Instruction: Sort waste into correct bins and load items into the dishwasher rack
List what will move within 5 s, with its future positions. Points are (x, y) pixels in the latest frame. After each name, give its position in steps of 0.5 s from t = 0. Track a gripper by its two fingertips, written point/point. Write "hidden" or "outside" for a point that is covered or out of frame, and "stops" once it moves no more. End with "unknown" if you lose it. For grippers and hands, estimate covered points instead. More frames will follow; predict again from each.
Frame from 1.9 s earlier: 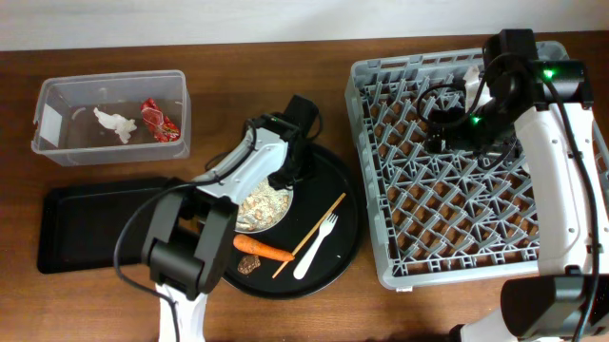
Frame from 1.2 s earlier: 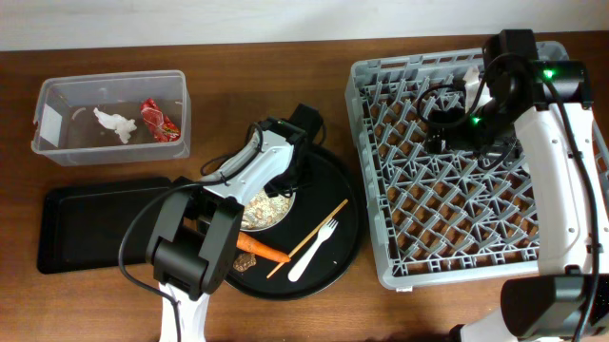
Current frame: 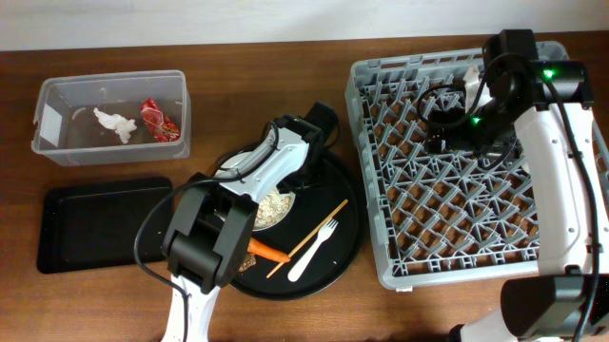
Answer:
light grey plate: (252, 190) (250, 191) (246, 191) (235, 188) (204, 186) (171, 185) (148, 188) (143, 200) (149, 204) (149, 199) (146, 193)
rice and food scraps: (257, 197) (255, 197) (251, 197) (240, 192) (209, 191) (178, 190) (155, 193) (141, 204) (137, 215) (140, 219) (143, 223)
robot's left gripper: (291, 189)/(312, 186) (290, 192)/(300, 191) (286, 190)/(286, 190) (275, 190)/(275, 190) (269, 190)/(269, 190) (216, 172)/(216, 172) (191, 170)/(191, 170) (183, 178)/(183, 178) (180, 179)/(180, 179) (163, 179)/(163, 179) (136, 175)/(136, 175)

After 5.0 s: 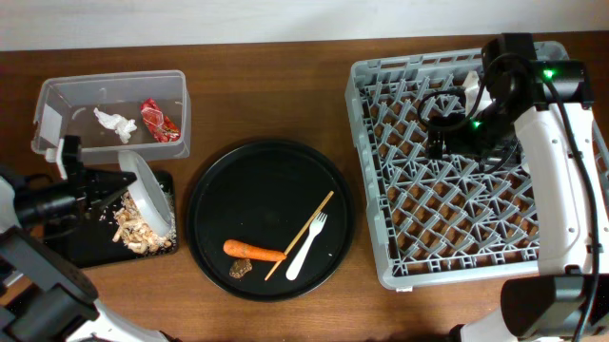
light grey plate: (146, 193) (122, 191) (150, 181) (223, 183) (276, 199) (277, 201) (277, 201) (277, 201) (277, 203) (277, 204) hidden
robot's left gripper: (136, 175)/(136, 175) (108, 174)/(108, 174) (119, 175)/(119, 175) (258, 176)/(258, 176) (307, 202)/(314, 204) (204, 176)/(235, 171) (107, 205)/(136, 185) stops
robot's right gripper: (427, 154)/(477, 160) (427, 155)/(477, 160) (427, 156)/(477, 162) (427, 156)/(477, 162) (427, 156)/(477, 162) (409, 152)/(457, 155) (301, 176)/(342, 159) (302, 199)/(328, 190) (312, 195)/(314, 194) (338, 152)/(338, 152) (494, 76)/(494, 76)

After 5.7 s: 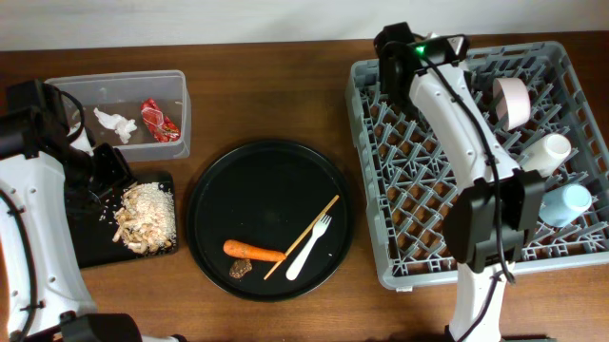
white plastic fork: (308, 247) (308, 247) (308, 247) (308, 247) (308, 247) (309, 248) (313, 247) (318, 245) (319, 244) (330, 237) (379, 205)
robot's left gripper: (106, 205)/(136, 185) (107, 205)/(136, 185) (108, 203)/(138, 184) (117, 198)/(148, 180) stops
robot's right gripper: (465, 100)/(468, 100) (411, 122)/(426, 119) (420, 127)/(466, 129) (319, 200)/(361, 197) (309, 228)/(339, 230) (310, 226)/(338, 229) (315, 228)/(325, 229) (316, 222)/(320, 222) (314, 220)/(320, 220) (317, 222)/(317, 222) (363, 162)/(364, 162)

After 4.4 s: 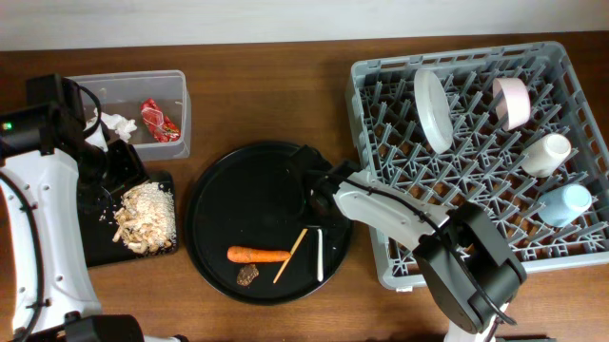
white plastic fork: (320, 243) (369, 211) (398, 209) (383, 211) (383, 211) hidden hidden hidden hidden (383, 211) (383, 211)
wooden chopstick: (303, 236) (303, 236) (303, 236) (303, 236) (303, 236) (302, 234) (300, 231) (332, 223) (365, 215) (391, 209) (390, 209)
robot's left gripper: (117, 200)/(148, 182) (116, 200)/(147, 182) (116, 200)/(147, 182) (116, 201)/(147, 183) (116, 201)/(147, 183) (116, 201)/(147, 183) (116, 201)/(147, 183) (116, 201)/(147, 183) (116, 201)/(147, 183) (135, 201)/(165, 183) (255, 237)/(295, 207)
robot's right gripper: (317, 221)/(318, 221) (346, 176)/(346, 176) (389, 181)/(389, 181) (369, 145)/(393, 145) (297, 223)/(319, 223) (298, 233)/(310, 234) (300, 231)/(301, 231) (354, 180)/(354, 179) (390, 194)/(395, 193) (379, 166)/(424, 159) (435, 152)/(486, 160)

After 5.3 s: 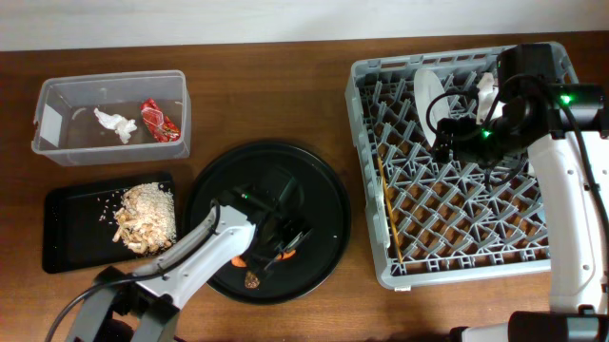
orange carrot: (263, 256) (259, 250) (255, 244) (174, 228) (113, 230) (105, 237) stops
brown food lump: (252, 278) (230, 267) (231, 266) (231, 265) (231, 265) (231, 265) (231, 265) (231, 265) (227, 258) (204, 220) (143, 218)
robot's left gripper: (273, 270)/(306, 237) (241, 260)/(262, 234) (245, 251)/(254, 242) (183, 208)/(191, 197) (78, 246)/(80, 233) (90, 259)/(95, 237) (122, 224)/(142, 193) (208, 272)/(245, 257) (222, 270)/(235, 265) (210, 229)/(218, 224) (96, 212)/(101, 204)

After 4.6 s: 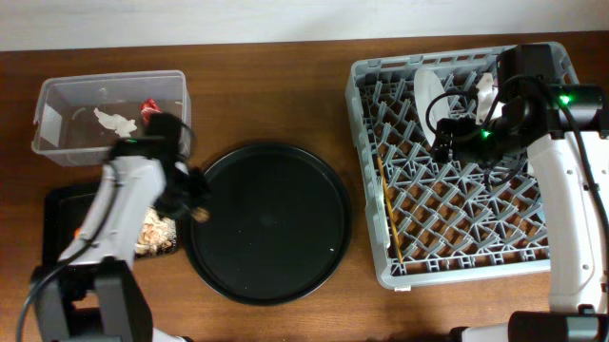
brown food lump: (199, 213) (129, 219) (111, 207) hidden hidden (117, 197) stops
robot's left gripper: (192, 212)/(200, 207) (91, 221)/(96, 214) (91, 231)/(106, 206) (170, 182)/(215, 172) (154, 189)/(205, 187) (132, 230)/(194, 233) stops
robot's right gripper: (433, 153)/(484, 161) (433, 153)/(484, 161) (433, 152)/(484, 161) (429, 148)/(479, 155) (428, 153)/(477, 158) (435, 192)/(486, 194) (435, 202)/(486, 205) (444, 202)/(497, 206) (465, 209)/(525, 212) (451, 200)/(508, 198) (427, 207)/(475, 204)

